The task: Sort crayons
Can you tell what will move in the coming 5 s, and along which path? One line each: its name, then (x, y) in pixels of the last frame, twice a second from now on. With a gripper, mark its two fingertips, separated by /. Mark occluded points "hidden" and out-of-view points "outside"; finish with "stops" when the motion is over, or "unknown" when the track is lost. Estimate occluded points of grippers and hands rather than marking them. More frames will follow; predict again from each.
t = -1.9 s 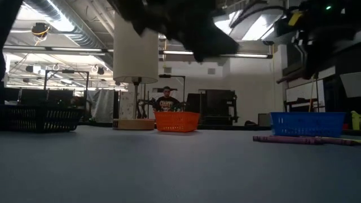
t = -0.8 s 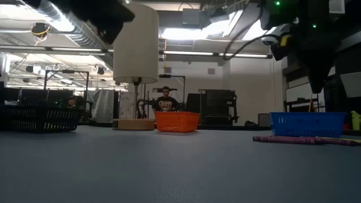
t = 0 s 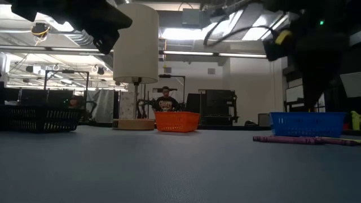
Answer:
purple crayon: (331, 141) (331, 141) (331, 141) (331, 141) (332, 141) (333, 140) (324, 120) (302, 135) stops
robot's right gripper: (308, 103)/(308, 103) (316, 130)/(316, 127) (314, 132)/(314, 129) (314, 135)/(314, 131) (315, 139)/(315, 137) (316, 139)/(315, 138) (307, 112)/(307, 112) (302, 85)/(302, 85) (290, 88)/(290, 88) (274, 95)/(273, 97) (290, 124)/(288, 122)

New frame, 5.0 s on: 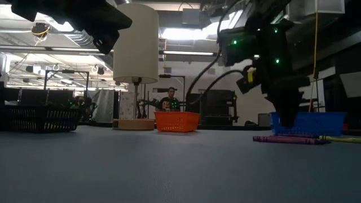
purple crayon: (301, 136) (301, 136) (301, 136) (301, 136) (301, 136) (301, 136) (301, 136) (301, 136) (300, 128) (297, 111) (295, 99)
robot's right gripper: (290, 124)/(288, 122) (285, 124)/(281, 120) (285, 123)/(283, 120) (285, 119)/(283, 116) (296, 130)/(290, 126) (303, 140)/(297, 136) (301, 137)/(298, 136) (299, 136)/(298, 136) (298, 129)/(297, 129) (287, 101)/(286, 101) (293, 96)/(292, 95)

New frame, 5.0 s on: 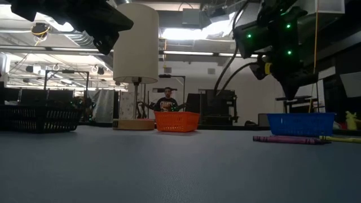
purple crayon: (295, 99) (290, 106) (291, 111) hidden hidden hidden hidden hidden hidden hidden hidden
robot's right gripper: (293, 96)/(292, 95) (289, 104)/(288, 103) (287, 107)/(287, 107) (292, 114)/(291, 114) (296, 116)/(296, 116) (300, 109)/(297, 107) (304, 82)/(303, 81) (335, 110)/(332, 109) (354, 132)/(353, 129) (355, 138)/(354, 135) outside/(358, 138)

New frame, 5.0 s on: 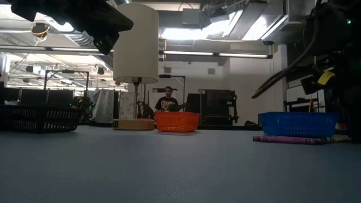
yellow crayon: (349, 140) (342, 138) (303, 121) (250, 82) (222, 45) (211, 24) (208, 17) (206, 17) (204, 17) (204, 16) (184, 5)
robot's left gripper: (132, 27)/(132, 26) (134, 28)/(133, 27) (138, 30)/(138, 29) (153, 32)/(151, 26) (183, 33)/(183, 21) (205, 2)/outside outside (207, 2)/outside outside outside (196, 15)/(196, 14)
robot's right gripper: outside/(358, 138) (357, 140)/(357, 140) (314, 125)/(314, 125) (246, 76)/(246, 77) (220, 39)/(220, 40) (211, 17)/(211, 18) (208, 4)/(208, 6) (202, 7)/(203, 8) (202, 5)/(202, 7) (202, 5)/(202, 6) (212, 40)/(212, 46)

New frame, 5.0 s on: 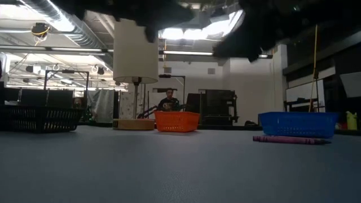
yellow crayon: (184, 5) (85, 70) (51, 86) hidden hidden hidden hidden hidden hidden hidden hidden
purple crayon: (291, 138) (291, 138) (291, 138) (291, 138) (291, 138) (291, 138) (291, 136) (289, 124) (288, 112) (294, 94) hidden
purple crayon: (285, 139) (285, 139) (285, 139) (285, 139) (285, 139) (285, 139) (285, 140) (285, 141) (285, 142) (288, 144) (292, 147)
purple crayon: (296, 140) (296, 140) (296, 140) (296, 140) (296, 140) (296, 140) (296, 141) (298, 142) (299, 144) (313, 151) (325, 166)
robot's left gripper: (196, 15)/(196, 14) (102, 66)/(102, 66) (63, 88)/(62, 89) stops
robot's right gripper: (212, 40)/(212, 46) (236, 78)/(234, 83) (236, 78)/(234, 83) (249, 94)/(246, 96) (269, 113)/(268, 114) (281, 133)/(280, 131) (283, 139)/(282, 137) (281, 137)/(281, 137) (275, 118)/(275, 118) (280, 86)/(280, 85) (289, 91)/(287, 88)

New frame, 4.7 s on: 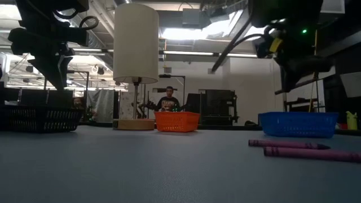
purple crayon: (289, 145) (295, 148) (300, 152) (302, 153) stops
purple crayon: (319, 155) (328, 174) (338, 193) hidden hidden hidden hidden hidden hidden hidden (274, 163)
robot's right gripper: (288, 87)/(288, 86) (291, 93)/(288, 89) (300, 34)/(289, 45) outside outside outside outside outside outside outside (320, 150)/(307, 146)

